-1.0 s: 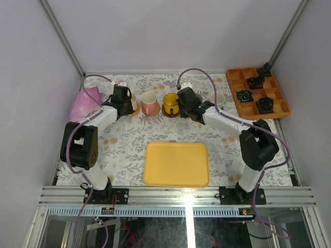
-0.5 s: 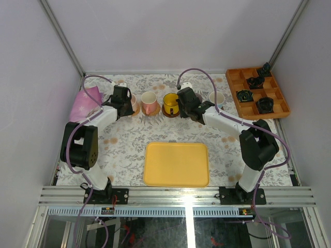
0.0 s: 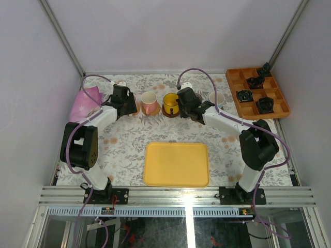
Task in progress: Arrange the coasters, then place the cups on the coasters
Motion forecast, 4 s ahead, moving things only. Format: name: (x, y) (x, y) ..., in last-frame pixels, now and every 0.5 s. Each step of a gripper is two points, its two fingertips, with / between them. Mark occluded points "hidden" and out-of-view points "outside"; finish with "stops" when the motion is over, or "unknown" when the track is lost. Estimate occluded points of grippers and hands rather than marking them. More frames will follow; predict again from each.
robot's left gripper: (124, 111)/(134, 109) (123, 110)/(133, 108) (121, 111)/(131, 109) (121, 113)/(131, 111) (120, 115)/(129, 112) (111, 108)/(128, 104) (89, 106)/(108, 98) (84, 105)/(103, 96) (83, 109)/(102, 99)
robot's right gripper: (184, 111)/(184, 111) (183, 111)/(183, 111) (183, 111)/(183, 111) (183, 112)/(183, 112) (183, 112)/(183, 112) (189, 106)/(191, 106) (235, 91)/(255, 97) (248, 92)/(268, 100) (247, 93)/(266, 100)

